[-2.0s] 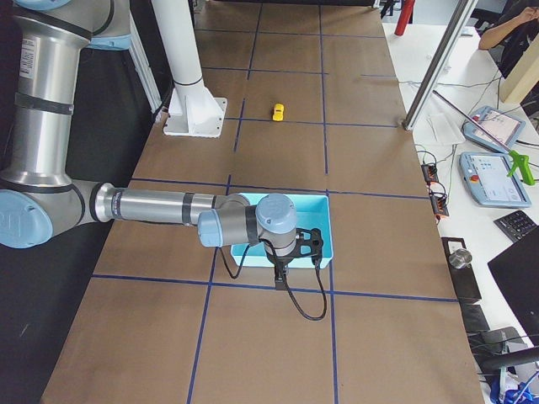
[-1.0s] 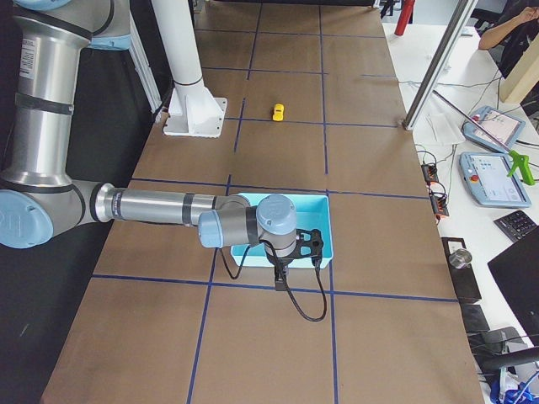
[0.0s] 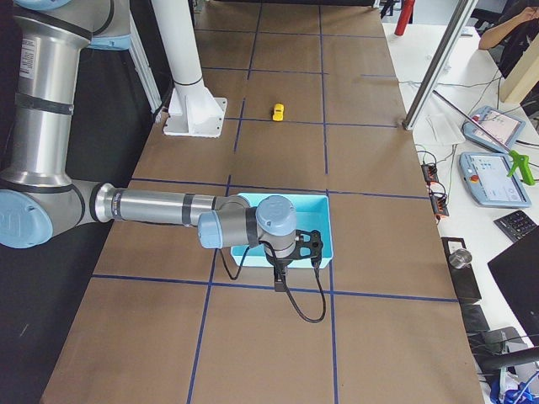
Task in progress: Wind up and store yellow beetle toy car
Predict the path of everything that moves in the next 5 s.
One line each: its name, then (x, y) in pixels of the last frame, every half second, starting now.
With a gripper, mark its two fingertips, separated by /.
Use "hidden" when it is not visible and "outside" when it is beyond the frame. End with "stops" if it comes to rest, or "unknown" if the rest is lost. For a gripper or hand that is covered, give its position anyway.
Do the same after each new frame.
robot's left gripper: outside outside (319, 0)/(313, 8) (319, 27)/(308, 34) (308, 59)/(292, 65) (297, 80)/(280, 82) (294, 88)/(276, 88) (289, 97)/(271, 97) (288, 102)/(271, 102) (289, 107)/(271, 106) (285, 110)/(267, 110)

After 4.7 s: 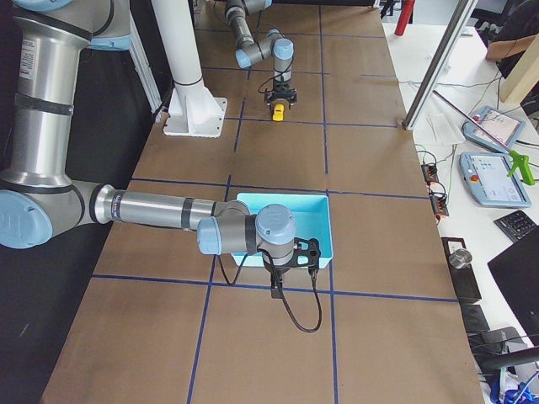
robot's left gripper: (288, 108)/(270, 108) (283, 111)/(267, 110) (282, 111)/(267, 111) (279, 112)/(270, 112) (281, 110)/(273, 110) (286, 107)/(277, 107) (287, 108)/(278, 108) (288, 111)/(280, 111) stops

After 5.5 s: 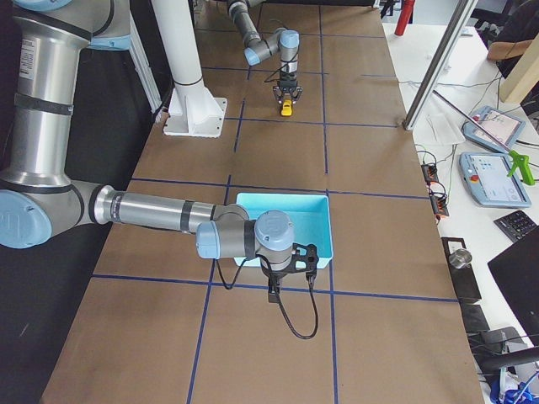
yellow beetle toy car: (286, 108) (286, 104) (286, 101) (286, 98) (286, 93) (284, 113) (282, 133) (281, 149) (281, 160) (281, 171) (280, 178)
robot's left gripper: (290, 108)/(281, 108) (289, 104)/(280, 103) (288, 102)/(279, 101) (288, 98)/(280, 98) (288, 93)/(280, 93) (291, 90)/(278, 89) (294, 87)/(278, 86) (299, 80)/(282, 79) (304, 61)/(287, 63) (310, 36)/(295, 41) (317, 6)/(307, 15)

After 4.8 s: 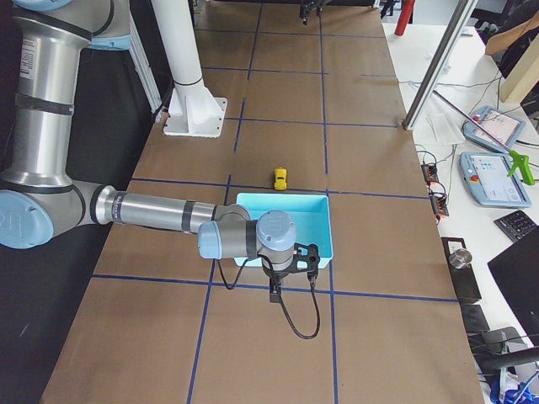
robot's left gripper: (316, 15)/(304, 23) outside/(308, 4) outside/(300, 1) outside outside stops
robot's right gripper: (279, 265)/(277, 294) (291, 243)/(296, 271) (303, 202)/(316, 223) (310, 166)/(327, 182) (295, 153)/(316, 162) (294, 148)/(317, 151) (284, 150)/(307, 150) (272, 160)/(294, 160) (270, 169)/(292, 169) (268, 174)/(289, 174) (271, 176)/(286, 176)

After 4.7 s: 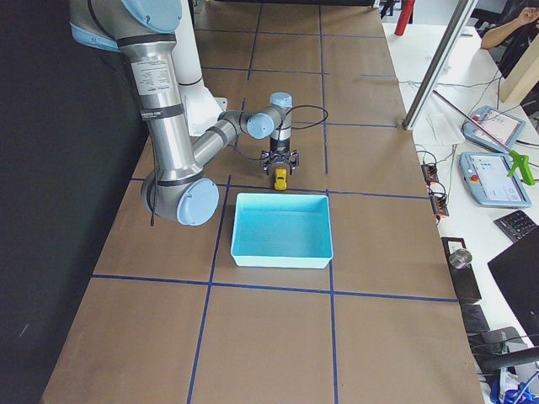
yellow beetle toy car: (280, 178) (283, 176) (285, 173) (287, 170) (283, 183) (271, 219) (267, 232) (265, 237) stops
robot's right gripper: (268, 175)/(289, 174) (273, 176)/(285, 176) (278, 172)/(288, 171) (281, 165)/(292, 164) (274, 186)/(286, 185) (265, 218)/(277, 217) (261, 224)/(278, 224) (258, 222)/(283, 223) (266, 238)/(291, 248) (271, 247)/(287, 271) (276, 248)/(282, 278)

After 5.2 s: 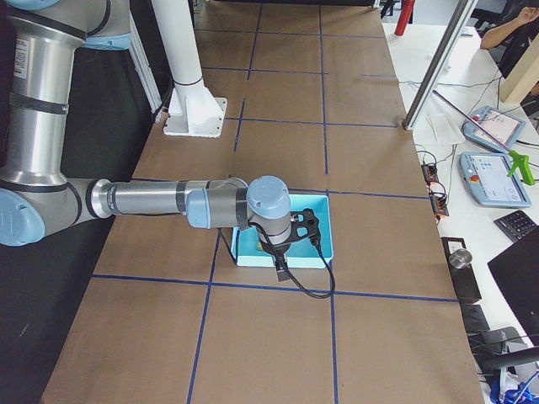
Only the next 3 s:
robot's right gripper: (276, 256)/(281, 285) (275, 264)/(281, 294) (269, 267)/(270, 297) (268, 258)/(266, 289) stops

